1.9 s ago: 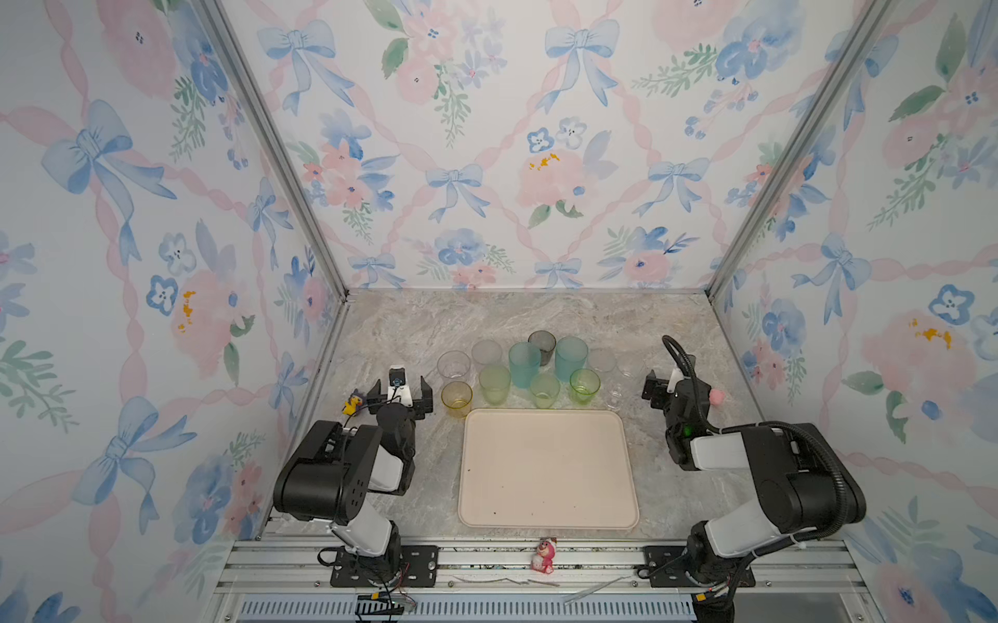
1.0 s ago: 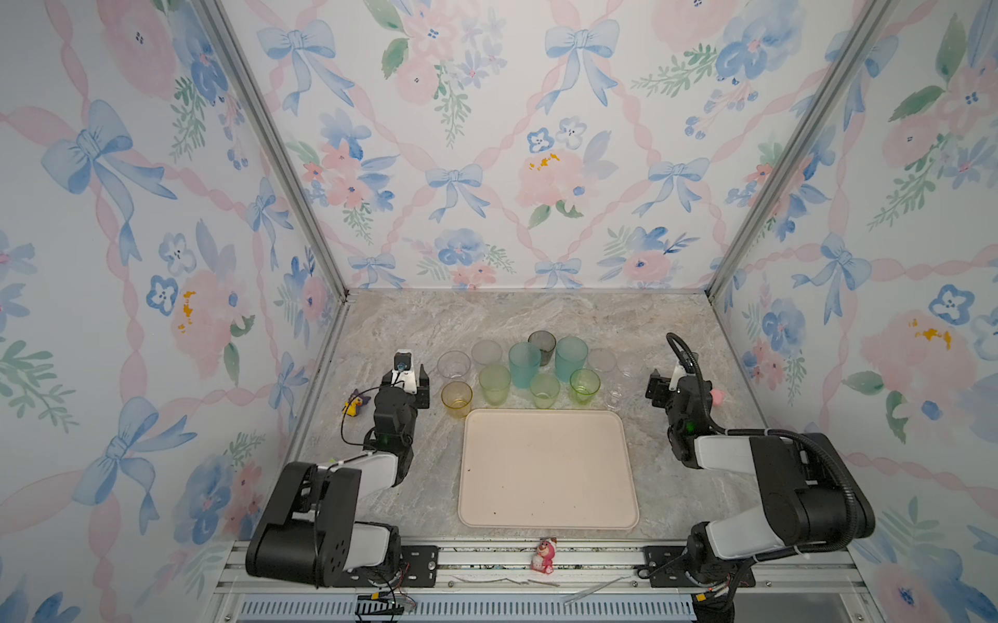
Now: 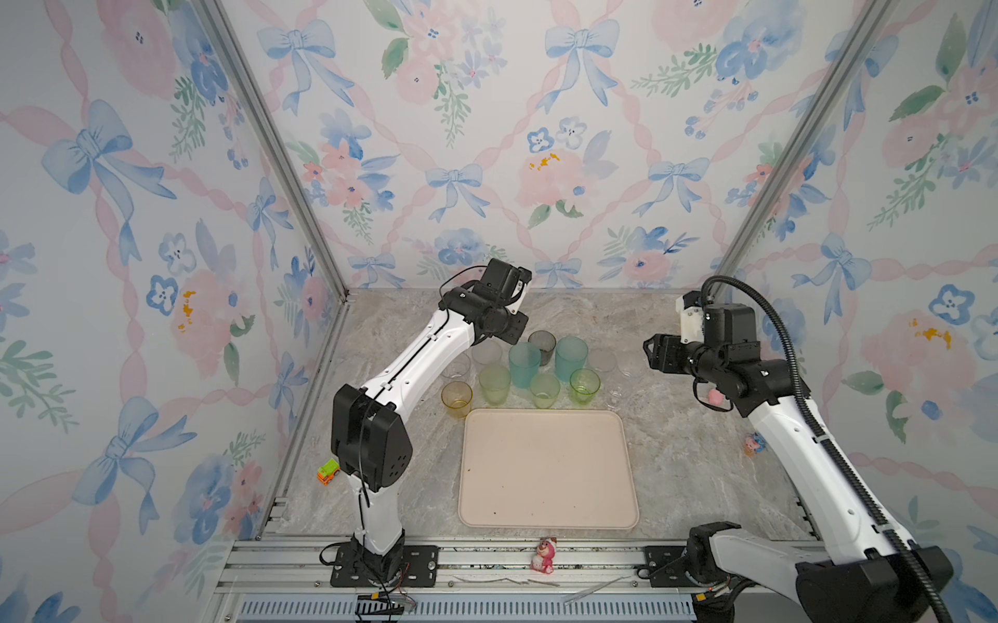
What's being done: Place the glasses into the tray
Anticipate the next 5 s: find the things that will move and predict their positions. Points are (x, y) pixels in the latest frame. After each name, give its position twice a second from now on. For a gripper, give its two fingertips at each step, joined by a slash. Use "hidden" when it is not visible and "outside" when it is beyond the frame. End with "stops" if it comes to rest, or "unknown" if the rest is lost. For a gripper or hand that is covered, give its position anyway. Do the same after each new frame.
teal glass: (524, 364) (524, 364) (524, 364) (524, 364) (523, 361) (522, 357) (507, 404) (489, 458) (483, 486) stops
robot's left gripper: (509, 323)/(516, 327) (515, 339)/(522, 342) (515, 343)/(522, 346) (512, 347)/(518, 350) (512, 348)/(514, 349) (512, 345)/(512, 345) (515, 315)/(516, 316) (482, 447)/(483, 447) (464, 477)/(464, 477) (467, 480)/(468, 480) (463, 477)/(474, 481)
robot's right gripper: (644, 345)/(672, 347) (632, 352)/(661, 353) (632, 352)/(661, 353) (632, 352)/(661, 352) (630, 354)/(658, 354) (630, 354)/(658, 354) (618, 358)/(646, 356) (614, 368)/(641, 365) (595, 380)/(622, 373) stops

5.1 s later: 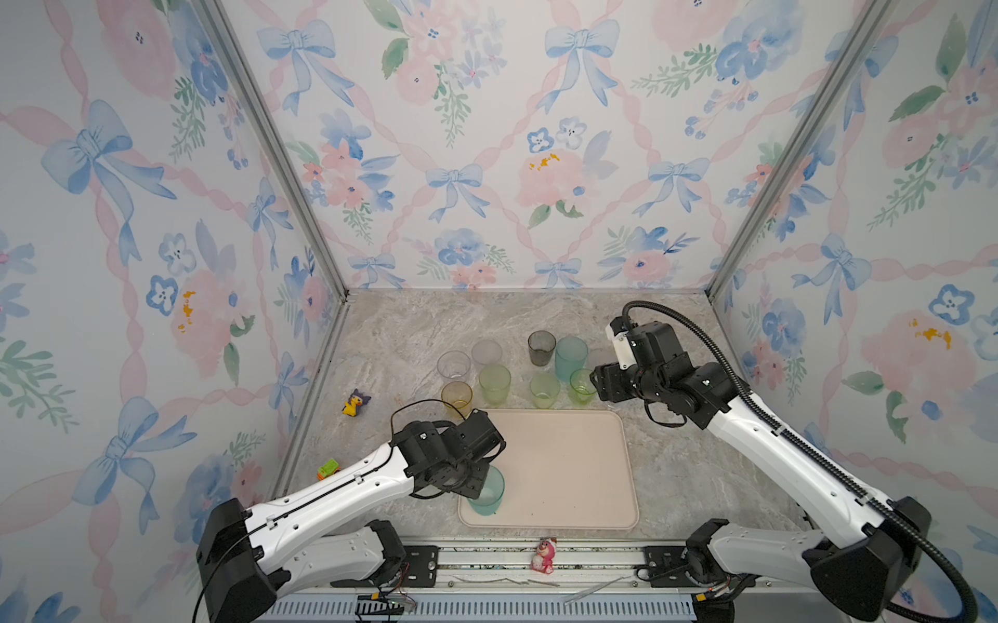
teal glass: (571, 358) (571, 358) (571, 358) (571, 358) (570, 358) (570, 354) (570, 344) (541, 358) (511, 410) (494, 434) (487, 439)
robot's left gripper: (463, 476)/(474, 481) (462, 411)/(475, 414) (472, 357)/(484, 360) (469, 355)/(480, 357) (468, 355)/(479, 357) (469, 356)/(479, 358) (468, 360)/(478, 362) (453, 355)/(465, 357) stops
robot's right gripper: (591, 377)/(619, 371) (592, 352)/(614, 349) (587, 348)/(601, 346) (580, 347)/(590, 346) (580, 347)/(587, 346) (584, 349)/(586, 348) (594, 327)/(596, 327) (555, 351)/(556, 351) (516, 406)/(517, 405) (503, 417)/(504, 416) (496, 422)/(497, 422)

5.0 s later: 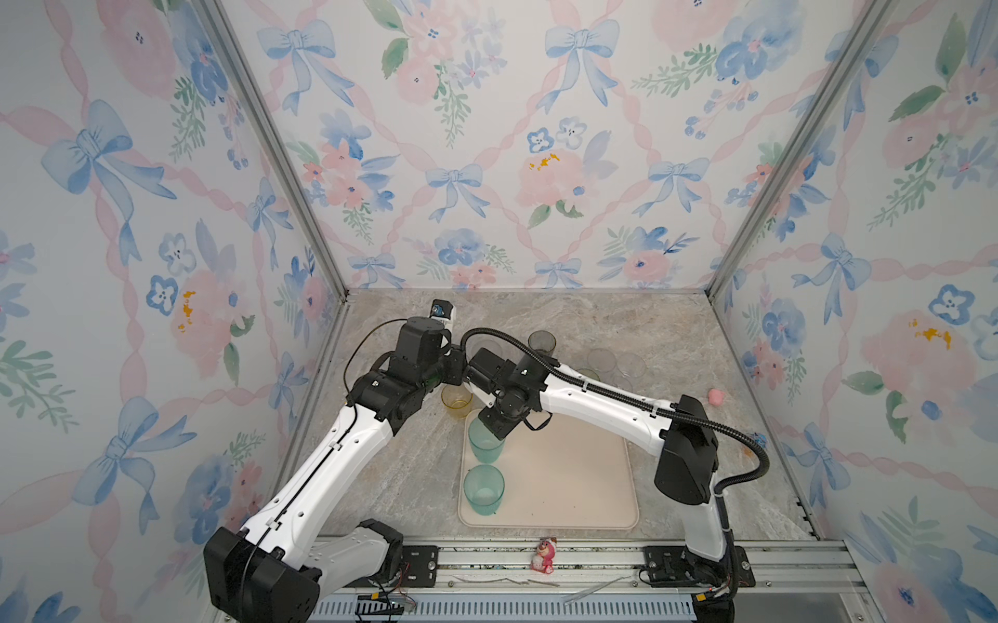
robot's left gripper: (451, 349)/(462, 351) (442, 346)/(458, 349) (434, 347)/(452, 349) (406, 352)/(426, 352) (407, 353)/(426, 352) (411, 355)/(427, 355) stops
robot's right gripper: (497, 423)/(498, 422) (495, 429)/(496, 428) (495, 429)/(496, 428) (494, 429)/(495, 428) (491, 432)/(498, 425) (490, 432)/(500, 421) (503, 378)/(518, 368) (508, 368)/(518, 363) (503, 363)/(513, 358) (500, 351)/(509, 347) (497, 350)/(507, 347)

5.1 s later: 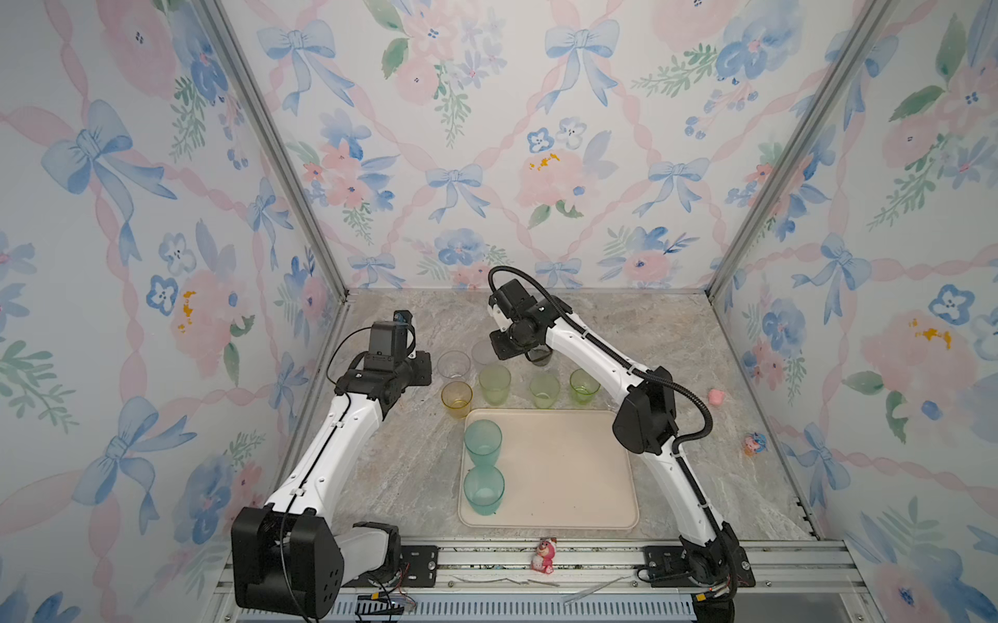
frosted colourless glass: (487, 360) (487, 360) (487, 357) (487, 354) (499, 335) (526, 340) (534, 390) (515, 413) (502, 411) (492, 409) (484, 408)
robot's right gripper: (497, 351)/(506, 347) (494, 351)/(503, 348) (495, 350)/(502, 349) (499, 345)/(500, 344) (501, 325)/(502, 325) (546, 319)/(548, 318) (543, 385)/(544, 385) (526, 403)/(527, 402) (514, 400)/(515, 399) (504, 400)/(505, 399) (497, 399)/(498, 398)

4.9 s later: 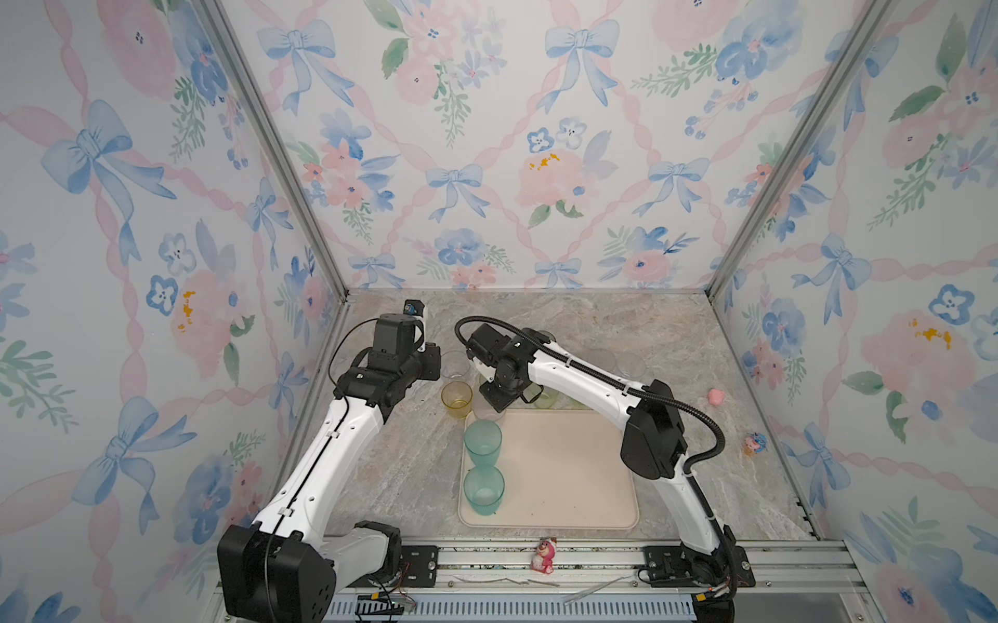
clear glass: (454, 369) (454, 369) (454, 369) (454, 369) (454, 369) (454, 369) (454, 369) (454, 369) (452, 363) (446, 332) (515, 361)
robot's left gripper: (424, 350)/(435, 351) (423, 350)/(436, 351) (424, 351)/(436, 352) (424, 352)/(437, 353) (423, 360)/(436, 361) (432, 360)/(441, 360) (435, 364)/(442, 364) (439, 365)/(441, 365) (437, 360)/(438, 360) (428, 320)/(429, 320) (502, 344)/(503, 345)
robot's right gripper: (499, 399)/(500, 399) (495, 399)/(496, 398) (494, 402)/(499, 398) (491, 403)/(502, 393) (497, 382)/(511, 371) (543, 365)/(559, 358) (545, 364)/(561, 356) (545, 363)/(562, 356) (543, 364)/(559, 357) (561, 372)/(578, 366) (617, 366)/(636, 365)

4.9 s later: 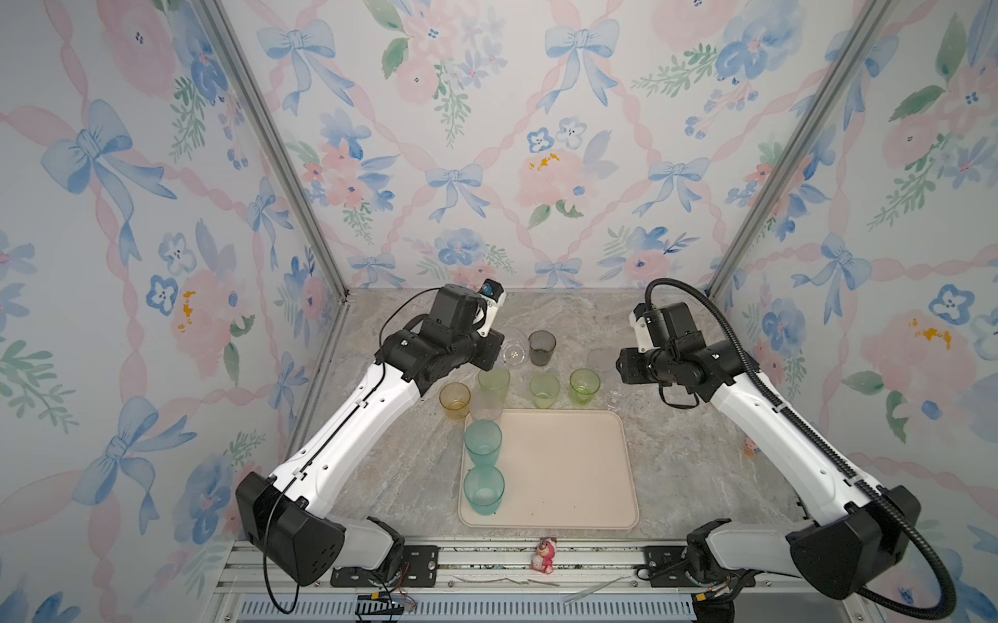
clear glass: (511, 354) (540, 408) (540, 418) (536, 422) (531, 423) stops
robot's left gripper: (492, 336)/(494, 337) (527, 391)/(527, 392) (528, 405)/(528, 406) (522, 404)/(523, 405) (519, 406)/(519, 407) (517, 404)/(518, 405) (514, 401)/(518, 404) (516, 392)/(520, 395) (523, 360)/(529, 363) (488, 346)/(495, 348) (484, 348)/(491, 349)
robot's right gripper: (616, 365)/(635, 364) (618, 369)/(636, 368) (616, 372)/(635, 371) (610, 375)/(628, 374) (603, 379)/(621, 377) (599, 380)/(617, 378) (596, 381)/(615, 379) (592, 385)/(610, 382) (614, 375)/(630, 375) (648, 373)/(661, 375) (646, 371)/(655, 372)

